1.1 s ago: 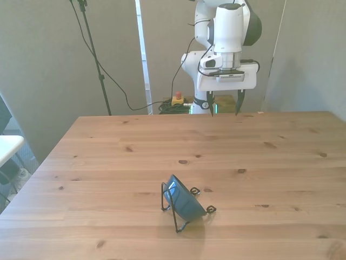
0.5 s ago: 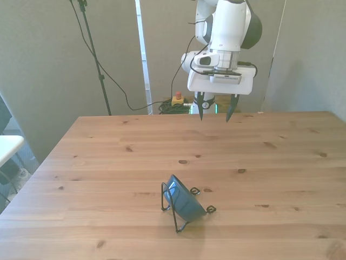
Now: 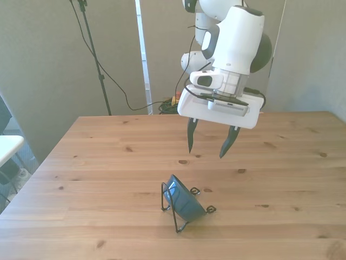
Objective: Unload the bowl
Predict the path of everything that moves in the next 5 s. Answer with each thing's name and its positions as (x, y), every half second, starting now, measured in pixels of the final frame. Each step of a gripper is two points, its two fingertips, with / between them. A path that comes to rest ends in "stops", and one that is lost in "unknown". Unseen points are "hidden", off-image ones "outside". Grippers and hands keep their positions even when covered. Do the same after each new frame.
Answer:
blue bowl: (185, 199) (185, 199) (185, 199) (185, 199) (185, 199) (187, 198) (188, 197) (196, 199) (208, 202) (226, 197) (262, 194)
gripper: (191, 149)/(219, 154) (185, 171)/(217, 181) (183, 179)/(215, 191) (178, 183)/(209, 195) (171, 181)/(202, 194) (169, 180)/(199, 193) (175, 181)/(193, 190) (183, 176)/(186, 177) (201, 176)/(201, 177) (213, 174)/(213, 174) (246, 174)/(246, 174)

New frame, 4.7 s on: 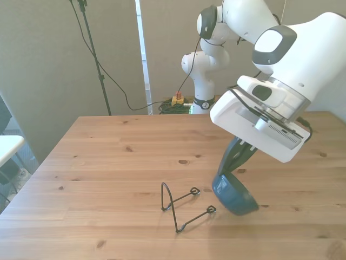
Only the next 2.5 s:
blue bowl: (235, 193) (281, 195) (283, 165) (257, 159) (242, 159) (240, 160)
gripper: (224, 172)/(224, 172) (266, 178)/(266, 178) (279, 149)/(279, 149) (235, 150)/(235, 150) (220, 154)/(220, 154) (217, 157)/(222, 157)

